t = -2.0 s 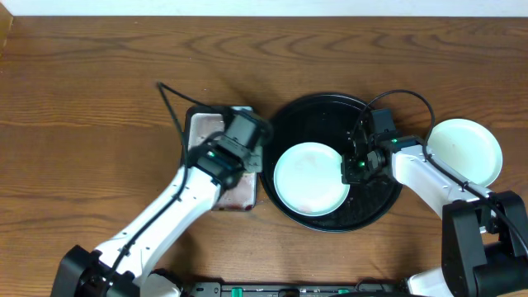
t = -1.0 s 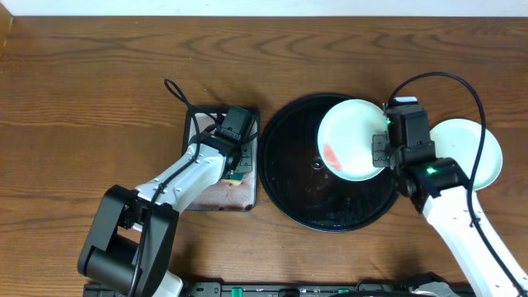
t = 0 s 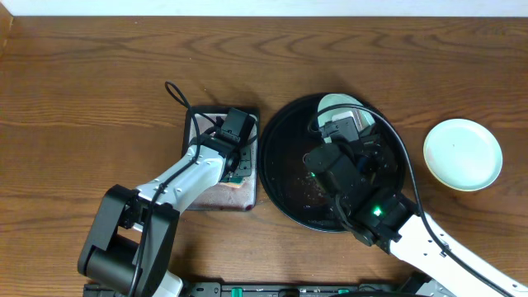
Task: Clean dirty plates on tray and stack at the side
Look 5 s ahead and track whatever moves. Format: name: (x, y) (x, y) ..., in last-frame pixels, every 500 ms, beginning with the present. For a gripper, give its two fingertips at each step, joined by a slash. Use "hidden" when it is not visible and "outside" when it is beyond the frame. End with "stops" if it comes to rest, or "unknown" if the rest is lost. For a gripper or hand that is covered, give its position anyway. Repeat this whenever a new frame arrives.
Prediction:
pale green plate: (347, 134) (353, 133) (352, 131) (352, 131) (353, 132) (353, 132) (349, 129) (356, 124) (406, 136) (444, 150) (463, 153)
robot's left gripper: (231, 159)/(250, 160) (238, 162)/(240, 162) (229, 149)/(254, 150) (240, 150)/(242, 150) (227, 144)/(248, 144) (222, 153)/(245, 153) stops
robot's right gripper: (376, 126)/(376, 126) (380, 125)/(380, 125) (379, 124)/(379, 124) (379, 124)/(379, 124) (379, 124)/(379, 124) (379, 124)/(379, 124) (376, 121)/(376, 121) (383, 119)/(383, 119) (449, 147)/(449, 147) (491, 176)/(491, 176) (488, 157)/(495, 175)

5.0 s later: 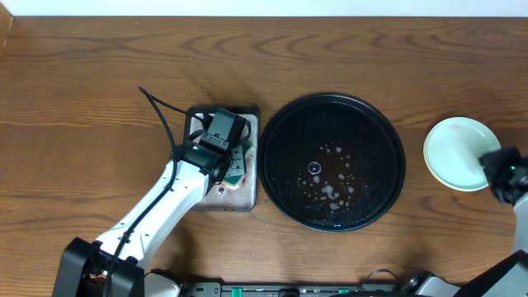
robot's left gripper: (221, 154)/(245, 154) (208, 162)/(235, 159) (184, 181)/(216, 173) (174, 186)/(207, 182) (172, 186)/(205, 183) (172, 186)/(205, 183) (172, 186)/(205, 183) (172, 186)/(205, 183) (172, 186)/(205, 183) (170, 188)/(204, 186) (163, 160)/(198, 165)
robot's right gripper: (488, 157)/(495, 175) (384, 142)/(411, 151) (357, 165)/(395, 163) (378, 177)/(422, 171) (379, 191)/(423, 186) (383, 185)/(429, 179) (381, 167)/(430, 156) (375, 174)/(419, 166) stops

